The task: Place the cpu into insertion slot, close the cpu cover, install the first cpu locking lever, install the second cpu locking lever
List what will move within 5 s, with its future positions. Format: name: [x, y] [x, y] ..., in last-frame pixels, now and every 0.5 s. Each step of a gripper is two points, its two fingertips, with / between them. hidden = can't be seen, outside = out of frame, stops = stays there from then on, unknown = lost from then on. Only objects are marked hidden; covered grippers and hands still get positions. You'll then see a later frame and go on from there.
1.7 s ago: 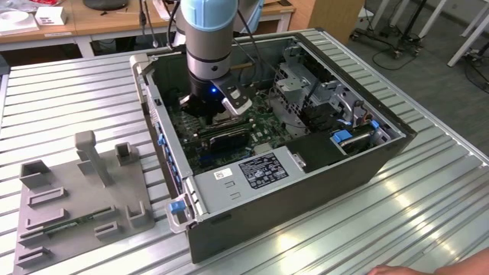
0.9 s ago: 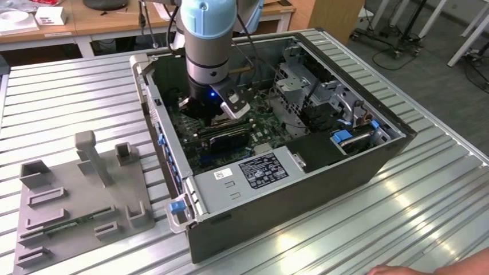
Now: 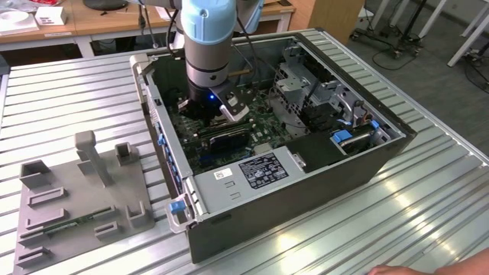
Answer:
gripper: [209, 126]/[208, 126] [209, 125]/[208, 125] [210, 124]/[210, 124] [214, 125]/[214, 125] [218, 126]/[218, 126] [222, 124]/[221, 124] [224, 122]/[224, 122] [223, 117]/[223, 117] stops

